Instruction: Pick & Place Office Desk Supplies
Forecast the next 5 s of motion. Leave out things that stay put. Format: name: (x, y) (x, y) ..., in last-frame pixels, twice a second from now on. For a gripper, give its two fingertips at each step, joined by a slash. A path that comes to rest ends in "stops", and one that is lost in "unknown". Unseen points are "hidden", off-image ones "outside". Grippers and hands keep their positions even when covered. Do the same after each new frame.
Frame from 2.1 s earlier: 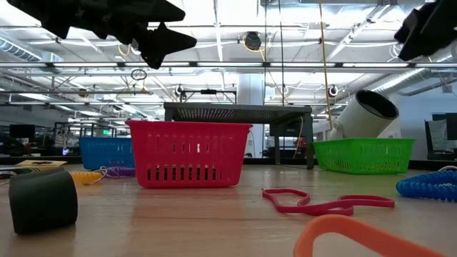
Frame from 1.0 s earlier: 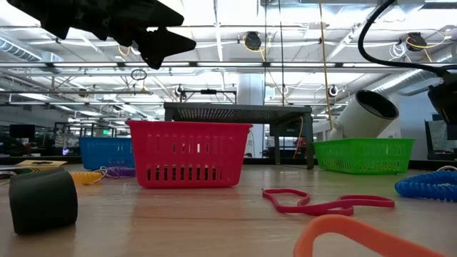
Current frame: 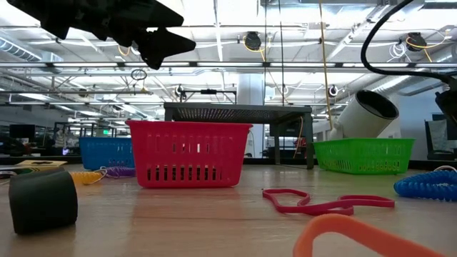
blue coil keychain: (431, 185) (427, 185) (423, 184) (421, 184) (421, 184) (421, 184) (421, 184) (421, 184) (421, 184) (421, 184) (391, 181)

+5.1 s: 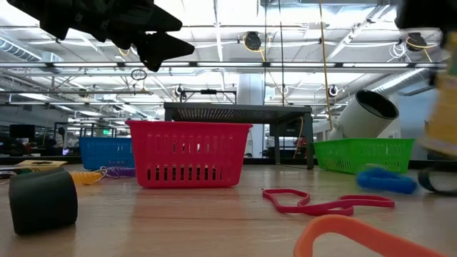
yellow crayon box: (450, 107) (382, 85) (314, 63) (273, 45) stops
blue coil keychain: (386, 180) (376, 179) (366, 179) (361, 178) stops
robot's left gripper: (193, 49)/(180, 25) (201, 31)/(192, 1) (214, 15)/outside (230, 28)/(235, 8) (256, 24)/(264, 3) (258, 17)/outside (259, 13)/outside (262, 10)/outside (265, 12)/outside (272, 21)/outside (273, 15)/(276, 4)
robot's right gripper: outside (324, 21)/(324, 21) (290, 0)/(290, 0) outside stops

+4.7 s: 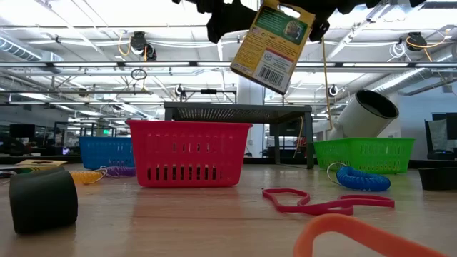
yellow crayon box: (273, 46) (274, 45) (275, 45) (260, 50) (220, 58) (171, 50) (127, 13) (157, 9) (187, 27) (196, 64) (187, 97)
robot's left gripper: (272, 22)/outside (274, 9)/(275, 8) (274, 8)/(274, 8) (269, 14)/(269, 14) (230, 25)/(230, 25) (192, 18)/(192, 18) outside outside (189, 4)/(189, 4) (194, 33)/(194, 32) (182, 63)/(184, 57)
robot's right gripper: outside outside outside/(279, 1) (277, 0)/(274, 18) outside/(275, 16) (279, 1)/(276, 18) outside/(275, 17) outside/(275, 15) outside/(273, 8) outside/(272, 4) outside/(271, 3)

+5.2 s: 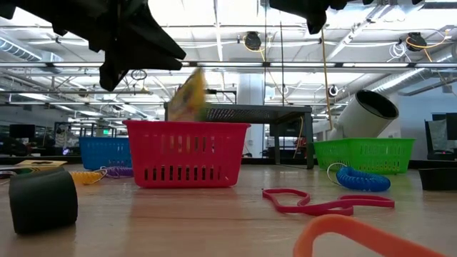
yellow crayon box: (186, 109) (187, 150) (188, 168) stops
robot's left gripper: (182, 64)/(185, 54) (180, 65)/(183, 47) outside (75, 4)/outside outside outside outside outside outside outside outside
robot's right gripper: outside/(271, 3) outside/(271, 3) (280, 5)/(276, 20) outside/(276, 9) outside/(276, 6) outside/(276, 6) stops

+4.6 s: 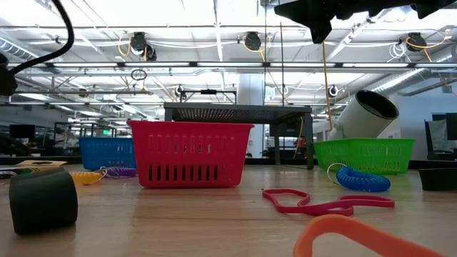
yellow crayon box: hidden hidden hidden (61, 11) hidden (191, 0) (203, 32) (187, 37) (176, 50) (168, 68) (163, 77)
robot's left gripper: outside outside outside outside outside outside (180, 15)/(180, 15) (168, 15)/(168, 15) (150, 24)/(150, 24) (141, 41)/(141, 41) (136, 48)/(136, 48)

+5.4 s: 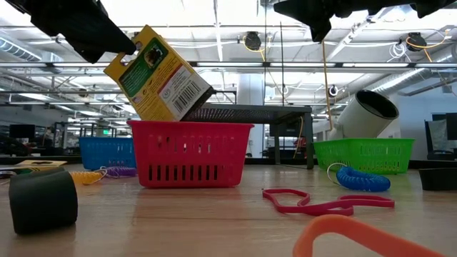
yellow crayon box: (160, 79) (159, 87) (157, 96) (156, 95) (150, 120) (183, 151) stops
robot's left gripper: (133, 48)/(133, 47) (129, 57)/(129, 56) (127, 58)/(125, 56) (124, 58)/(123, 55) (124, 45)/(122, 42) (155, 32)/(153, 29) (172, 45)/(172, 43) (171, 38)/(165, 25) (143, 89)/(126, 90) (147, 89)/(128, 102) (162, 115)/(143, 130)

